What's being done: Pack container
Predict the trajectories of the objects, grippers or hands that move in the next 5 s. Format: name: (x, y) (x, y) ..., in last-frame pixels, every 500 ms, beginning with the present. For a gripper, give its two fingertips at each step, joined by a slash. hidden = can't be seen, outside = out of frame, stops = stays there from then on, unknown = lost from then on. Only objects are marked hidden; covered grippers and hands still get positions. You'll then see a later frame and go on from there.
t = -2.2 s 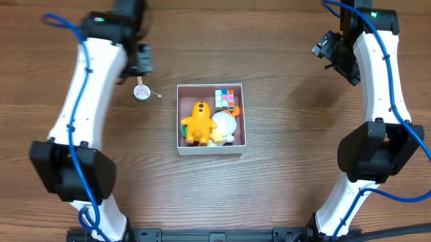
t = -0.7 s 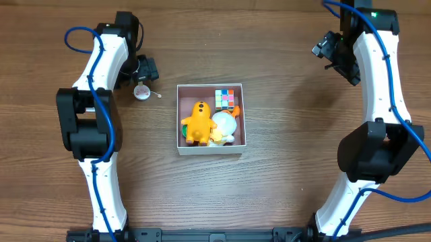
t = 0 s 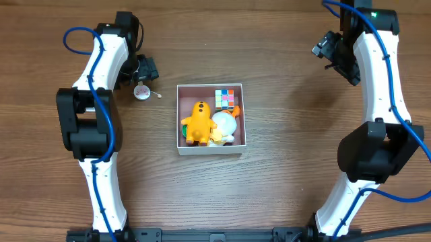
small white rattle drum with wooden handle: (141, 89) (141, 89) (141, 89) (141, 89) (142, 89) (143, 89) (150, 60) (194, 83) (183, 112) stops
robot's left gripper: (122, 87)/(151, 79) (124, 92)/(153, 84) (131, 88)/(147, 83) (133, 86)/(147, 82) (134, 87)/(147, 84) (140, 83)/(144, 82) (145, 52)/(149, 51) (200, 73)/(205, 76) (195, 67)/(214, 79) (168, 16)/(207, 30) (155, 5)/(200, 20)

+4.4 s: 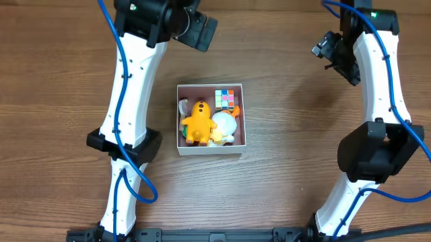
robot's left gripper: (173, 20)/(209, 37) (153, 4)/(198, 18) (141, 45)/(185, 61) (127, 74)/(172, 79) (165, 42)/(199, 64) (114, 104)/(151, 113) (103, 127)/(141, 131) (106, 133)/(142, 135) stops
robot's right gripper: (323, 58)/(350, 78) (323, 58)/(350, 78) (323, 58)/(350, 78) (323, 58)/(350, 78) (323, 58)/(350, 78) (323, 58)/(350, 78) (323, 58)/(350, 78) (323, 58)/(350, 78) (323, 58)/(350, 78) (341, 31)/(370, 58) (350, 105)/(372, 128)

